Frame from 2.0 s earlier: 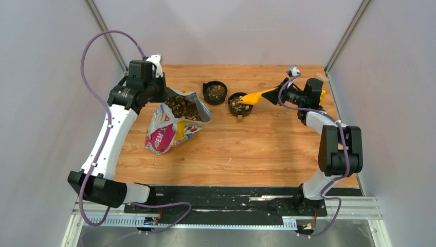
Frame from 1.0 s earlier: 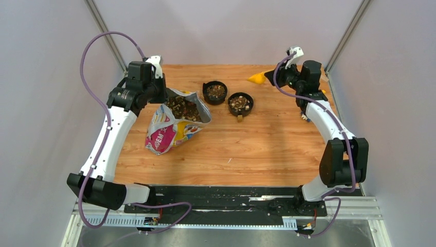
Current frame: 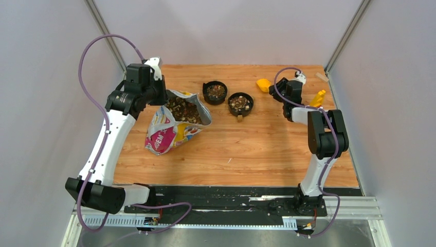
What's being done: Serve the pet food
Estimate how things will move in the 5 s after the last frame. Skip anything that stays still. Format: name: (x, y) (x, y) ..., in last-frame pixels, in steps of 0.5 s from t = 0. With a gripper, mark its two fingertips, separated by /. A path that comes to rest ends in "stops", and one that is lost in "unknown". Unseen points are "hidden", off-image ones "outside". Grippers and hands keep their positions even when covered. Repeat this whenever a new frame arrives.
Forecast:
yellow plastic scoop: (268, 87) (263, 94) stops
colourful pet food bag: (176, 121) (176, 121) (176, 121) (176, 121) (176, 121) (176, 121) (177, 121) (177, 121) (177, 121) (178, 121) (168, 128)
robot's left gripper: (168, 97)/(168, 97) (168, 97)/(168, 97) (169, 98)/(169, 98) (170, 98)/(170, 98) (166, 97)/(172, 98) (166, 117)/(179, 124) (166, 120)/(179, 128) (177, 118)/(178, 118) (169, 121)/(169, 121) (161, 117)/(161, 117) (144, 129)/(144, 129)
robot's right gripper: (270, 87)/(274, 90) (268, 93)/(274, 99) (216, 92)/(225, 89) (194, 107)/(204, 102) (194, 95)/(195, 95) (194, 97)/(195, 97) (193, 97)/(194, 97) (193, 97)/(193, 97) (206, 93)/(207, 94) (219, 73)/(235, 66) (197, 101)/(197, 89)

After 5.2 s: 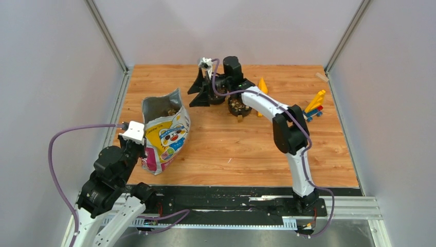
colourful pet food bag: (165, 131) (166, 133) (168, 133) (172, 132) (174, 130) (182, 131) (202, 131) (221, 130) stops
robot's left gripper: (145, 130)/(145, 130) (150, 128)/(150, 128) (153, 125)/(153, 125) (165, 120)/(165, 120) (165, 120)/(165, 120) (166, 122)/(166, 122) (184, 125)/(184, 125) (200, 117)/(200, 117) (201, 110)/(208, 120) (208, 118)/(209, 121) (203, 121)/(203, 121)
robot's right gripper: (190, 105)/(188, 93) (183, 107)/(177, 97) (179, 107)/(179, 107) (192, 96)/(192, 92) (178, 93)/(188, 86) (189, 97)/(189, 97) (231, 110)/(232, 110) (244, 104)/(264, 106) (247, 100)/(263, 89) (254, 114)/(257, 99) (246, 116)/(245, 102)

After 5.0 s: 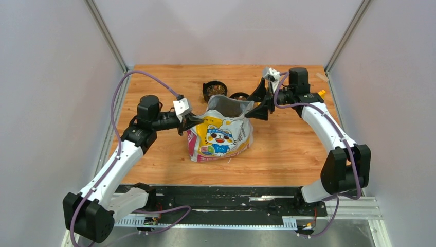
colourful pet food bag: (220, 130) (219, 129) (212, 126) (208, 123) (207, 123) (208, 123) (208, 124) (209, 128) stops
robot's left gripper: (203, 120)/(203, 120) (196, 117)/(196, 117) (185, 110)/(185, 110) (186, 105)/(189, 112) (192, 101)/(194, 110) (194, 100)/(195, 113) (195, 111)/(195, 117) (190, 117)/(190, 117) stops
robot's right gripper: (245, 115)/(244, 102) (245, 106)/(245, 105) (253, 107)/(254, 104) (228, 95)/(233, 77) (225, 102)/(228, 81) (229, 107)/(228, 86) (226, 112)/(224, 99) (234, 113)/(234, 113) (241, 118)/(241, 117) (210, 109)/(214, 92) (204, 123)/(206, 105)

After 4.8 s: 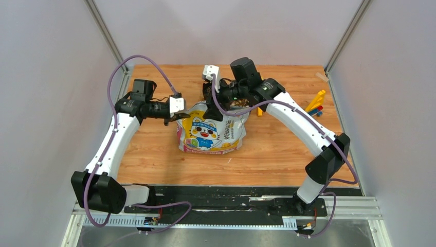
robot's left gripper: (190, 116)/(190, 116) (190, 119)/(190, 119) (189, 118)/(189, 118) (189, 117)/(189, 117) (188, 117)/(188, 117) (180, 113)/(180, 114) stops
robot's right gripper: (203, 117)/(208, 98) (212, 119)/(213, 116) (224, 118)/(224, 117) (234, 117)/(236, 112) (242, 113)/(242, 112) (242, 113)/(242, 113) (230, 117)/(234, 101) (197, 120)/(198, 106) (184, 117)/(184, 112) (181, 113)/(181, 112) (193, 111)/(193, 110)

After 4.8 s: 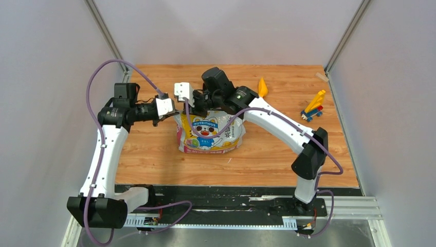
robot's left gripper: (178, 113)/(178, 113) (179, 112)/(179, 112) (179, 112)/(179, 112) (178, 112)/(178, 112) (174, 105)/(177, 116) (174, 105)/(177, 115) (177, 105)/(179, 114) (178, 111)/(178, 111) stops
robot's right gripper: (185, 112)/(185, 111) (202, 111)/(202, 110) (227, 110)/(227, 110) (258, 113)/(259, 112) (240, 113)/(247, 95) (195, 116)/(195, 102) (181, 116)/(181, 114) (179, 115)/(179, 114) (187, 112)/(187, 111) (211, 111)/(211, 111) (239, 109)/(239, 108)

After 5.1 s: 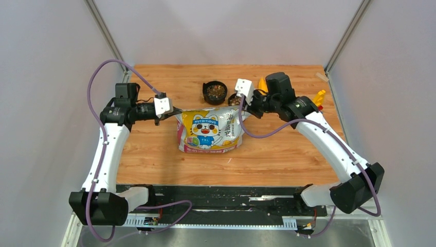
robot's right gripper: (242, 108)/(242, 108) (266, 107)/(266, 106) (238, 114)/(245, 94) (193, 113)/(193, 103) (181, 112)/(180, 107) (181, 109)/(181, 109) (193, 108)/(193, 108) (214, 109)/(215, 108) (239, 108)/(240, 107) (273, 105)/(275, 103) (229, 110)/(234, 93)

